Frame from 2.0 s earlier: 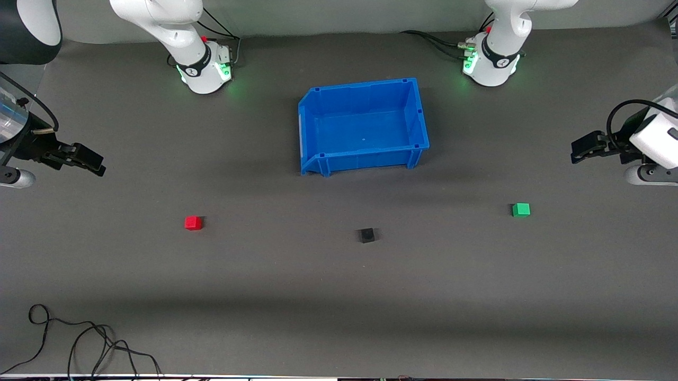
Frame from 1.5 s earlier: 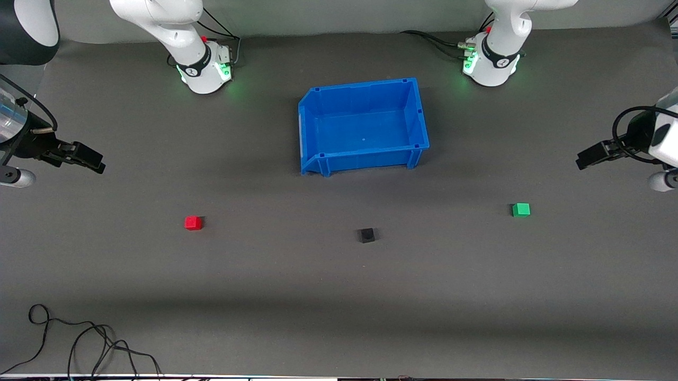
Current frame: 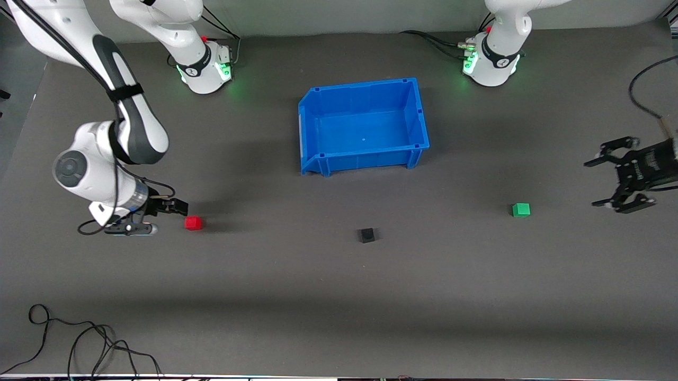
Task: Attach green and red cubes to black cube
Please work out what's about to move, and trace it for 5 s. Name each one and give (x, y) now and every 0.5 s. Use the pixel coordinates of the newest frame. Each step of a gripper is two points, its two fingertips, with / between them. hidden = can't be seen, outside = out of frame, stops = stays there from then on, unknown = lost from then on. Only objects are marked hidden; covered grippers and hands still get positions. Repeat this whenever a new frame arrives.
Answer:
red cube: (193, 223) (193, 223) (193, 223) (193, 223) (193, 223) (210, 226) (229, 229) (252, 232) (277, 234) (303, 236) (316, 237)
green cube: (520, 210) (520, 210) (520, 210) (520, 210) (520, 210) (521, 215) (521, 222) (502, 228) (464, 232) (427, 236) (406, 237)
robot's left gripper: (595, 202)/(588, 166) (563, 214)/(555, 183) (543, 220)/(536, 192) (535, 223)/(529, 197) (531, 224)/(524, 199) (525, 218)/(522, 208) (531, 227)/(527, 217) (501, 237)/(498, 225) (452, 239)/(450, 227) (419, 245)/(418, 234) (406, 244)/(404, 233)
robot's right gripper: (157, 213)/(185, 213) (175, 224)/(200, 224) (182, 228)/(204, 228) (184, 229)/(201, 229) (187, 230)/(198, 230) (195, 231)/(205, 234) (223, 230)/(231, 238) (250, 235)/(254, 246) (272, 241)/(271, 254) (305, 232)/(303, 244) (313, 233)/(310, 245)

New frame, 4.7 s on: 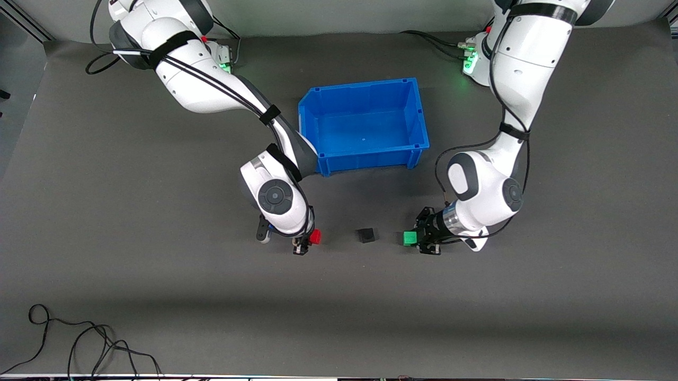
red cube: (315, 237) (317, 237) (319, 237) (324, 236) (333, 235) (342, 234) (348, 234) (347, 238) (345, 242) stops
green cube: (410, 238) (402, 236) (395, 234) (390, 234) (383, 234) (377, 235) stops
robot's left gripper: (412, 245)/(410, 234) (403, 242)/(401, 231) (397, 241)/(396, 230) (392, 241)/(390, 231) (383, 243)/(380, 232) (377, 242)/(374, 231) (375, 241)/(373, 230) (372, 238)/(370, 227) (372, 238)/(369, 227) (378, 244)/(375, 227) (406, 259)/(399, 231)
robot's right gripper: (311, 231)/(308, 244) (313, 233)/(310, 246) (315, 232)/(313, 244) (321, 231)/(319, 243) (338, 227)/(336, 239) (345, 224)/(343, 235) (345, 229)/(343, 240) (343, 233)/(340, 244) (341, 235)/(337, 250) (341, 230)/(337, 257) (327, 240)/(327, 269)

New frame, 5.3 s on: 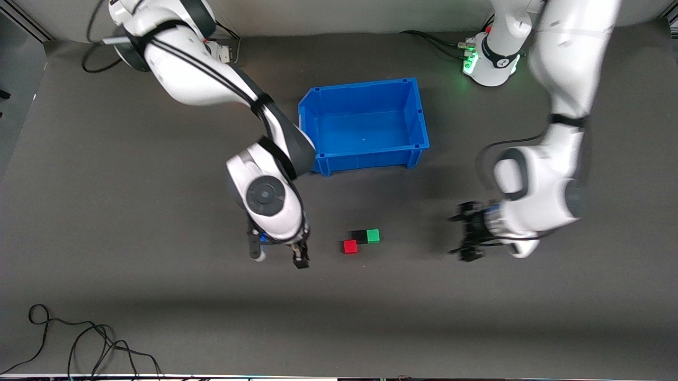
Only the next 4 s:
robot's left gripper: (452, 251)/(452, 221) (532, 216)/(550, 193) (576, 177)/(612, 169) (571, 161)/(616, 162) (572, 161)/(617, 162) stops
robot's right gripper: (301, 226)/(305, 258) (223, 183)/(240, 216) (126, 146)/(155, 173) (43, 139)/(80, 154) (32, 161)/(71, 169) (39, 170)/(78, 174) (49, 166)/(87, 168) (58, 167)/(97, 168) (65, 166)/(105, 168)

